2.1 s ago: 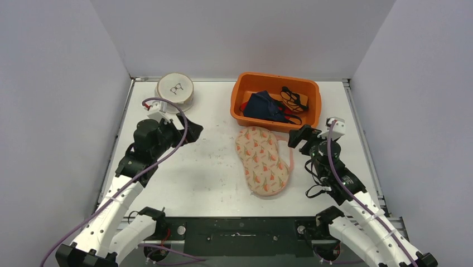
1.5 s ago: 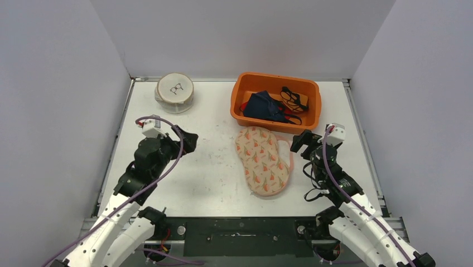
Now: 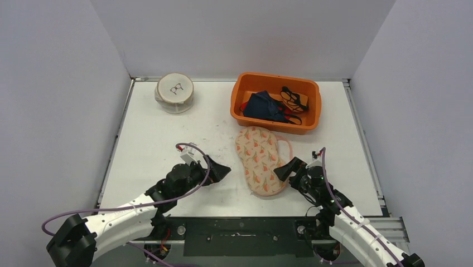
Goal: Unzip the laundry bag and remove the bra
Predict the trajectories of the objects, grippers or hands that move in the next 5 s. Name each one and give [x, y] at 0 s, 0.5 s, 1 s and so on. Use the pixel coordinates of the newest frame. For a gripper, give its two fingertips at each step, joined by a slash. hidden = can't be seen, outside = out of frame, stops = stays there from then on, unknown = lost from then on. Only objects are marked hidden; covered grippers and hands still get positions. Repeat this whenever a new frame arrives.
peach patterned laundry bag: [262, 161] [261, 161] [254, 164] [244, 168] [238, 172] [236, 174] [235, 174] [221, 163] [211, 155] [210, 152] [214, 156]
robot's left gripper: [216, 171]/[230, 168] [213, 173]/[225, 171] [214, 174]/[225, 172] [220, 177]/[228, 175] [227, 182]/[235, 177] [232, 180]/[237, 176] [234, 178]/[234, 177] [221, 170]/[222, 169] [202, 162]/[203, 161] [202, 158]/[203, 157] [204, 162]/[205, 160]
robot's right gripper: [274, 170]/[289, 178] [271, 173]/[278, 178] [267, 178]/[268, 179] [260, 177]/[262, 177] [255, 181]/[256, 181] [254, 181]/[255, 181] [251, 179]/[257, 178] [260, 154]/[276, 151] [265, 154]/[281, 149] [240, 169]/[255, 160] [230, 172]/[242, 164]

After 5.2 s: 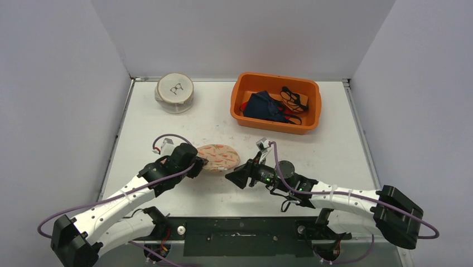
peach patterned laundry bag: [216, 158] [216, 157] [216, 156] [217, 156] [220, 156] [223, 156] [228, 156] [231, 156] [225, 157] [217, 158] [216, 159]
robot's left gripper: [204, 162]/[206, 160] [205, 161]/[206, 159] [205, 161]/[206, 159] [206, 161]/[207, 159] [206, 161]/[207, 160] [215, 161]/[216, 159] [217, 159]/[219, 158] [220, 163]/[231, 154] [215, 177]/[226, 167] [220, 192]/[232, 180] [220, 185]/[224, 179]
robot's right gripper: [226, 175]/[234, 169] [224, 175]/[229, 171] [223, 172]/[228, 169] [225, 172]/[226, 170] [227, 172]/[228, 171] [237, 170]/[239, 169] [247, 173]/[248, 172] [251, 174]/[252, 174] [248, 179]/[249, 178] [236, 187]/[237, 186] [231, 191]/[232, 190]

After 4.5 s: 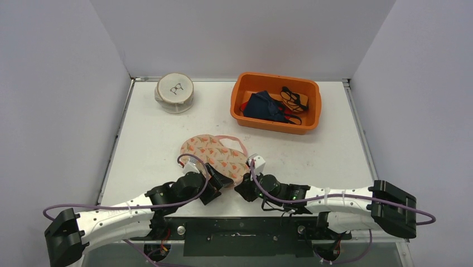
peach patterned laundry bag: [216, 159] [217, 159] [226, 157] [235, 154] [241, 153] [239, 154] [239, 155] [239, 156] [242, 157] [240, 157] [234, 156]
robot's left gripper: [220, 192]/[232, 180] [220, 184]/[224, 179] [221, 181]/[222, 179] [225, 178]/[226, 177] [233, 172]/[236, 170] [226, 184]/[236, 176] [228, 190]/[238, 180] [230, 184]/[235, 179] [234, 179]/[235, 178] [231, 178]/[232, 177] [228, 176]/[229, 175]
robot's right gripper: [235, 188]/[237, 187] [231, 191]/[232, 190] [235, 187]/[237, 186] [247, 184]/[249, 184] [251, 186]/[253, 185] [248, 188]/[250, 187] [245, 189]/[247, 188] [245, 191]/[247, 190] [248, 190]/[249, 189] [251, 190]/[252, 189] [240, 195]/[254, 186]

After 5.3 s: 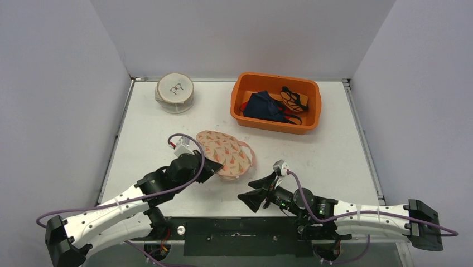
peach patterned laundry bag: [224, 154] [218, 148] [218, 148] [219, 148] [219, 148] [219, 148] [218, 148] [218, 150] [224, 153] [245, 155] [251, 157]
robot's left gripper: [220, 166]/[221, 165] [213, 159]/[214, 159] [212, 161]/[213, 160] [211, 160]/[212, 159] [211, 160]/[212, 159] [211, 160]/[212, 159] [211, 160]/[212, 159] [211, 161]/[212, 160] [216, 163]/[217, 162] [235, 163]/[236, 163] [218, 175]/[231, 167]
robot's right gripper: [238, 195]/[248, 183] [232, 182]/[240, 172] [229, 183]/[234, 175] [225, 180]/[230, 173] [224, 176]/[228, 171] [227, 173]/[229, 170] [228, 172]/[230, 170] [230, 172]/[231, 171] [243, 171]/[244, 170] [252, 181]/[254, 180] [250, 186]/[251, 186]

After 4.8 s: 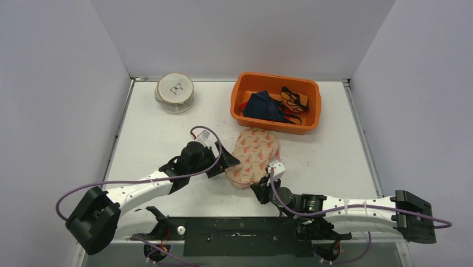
peach patterned laundry bag: [253, 156] [248, 158] [246, 159] [243, 161] [245, 162] [248, 163] [253, 164] [249, 167] [248, 168] stops
robot's left gripper: [226, 168]/[239, 161] [214, 193]/[227, 183] [223, 188]/[230, 177] [225, 181]/[226, 179] [224, 181]/[225, 179] [226, 179]/[227, 178] [223, 180]/[234, 172] [219, 194]/[230, 184] [223, 190]/[230, 182] [225, 184]/[226, 183] [225, 183]/[225, 182]
robot's right gripper: [251, 185]/[253, 184] [237, 186]/[239, 185] [229, 191]/[230, 190] [229, 191]/[230, 190] [239, 190]/[241, 189] [250, 187]/[252, 187] [251, 189]/[252, 188] [240, 191]/[241, 190] [230, 193]/[232, 191] [231, 193]/[232, 192] [239, 191]/[241, 190]

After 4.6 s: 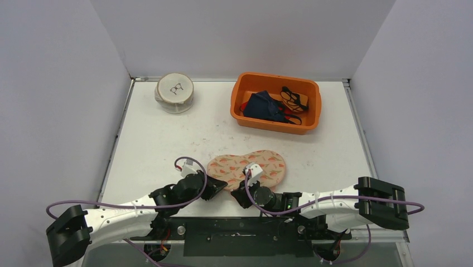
peach patterned laundry bag: [246, 170] [247, 172] [250, 174] [252, 174] [253, 174] [252, 175] [246, 175] [241, 175] [236, 174] [233, 172] [231, 169]
robot's left gripper: [225, 183]/[226, 182] [224, 184]/[225, 183] [222, 180]/[223, 179] [216, 183]/[226, 173] [226, 197]/[239, 187] [237, 186]/[242, 180] [235, 181]/[236, 180] [226, 179]/[227, 178] [223, 180]/[223, 179] [215, 176]/[215, 175] [213, 178]/[224, 165]
robot's right gripper: [232, 192]/[233, 191] [242, 190]/[244, 189] [248, 191]/[250, 191] [248, 193]/[249, 192] [246, 195]/[247, 194] [245, 196]/[246, 195] [244, 195]/[245, 194] [245, 195]/[247, 194] [249, 192]/[250, 192] stops

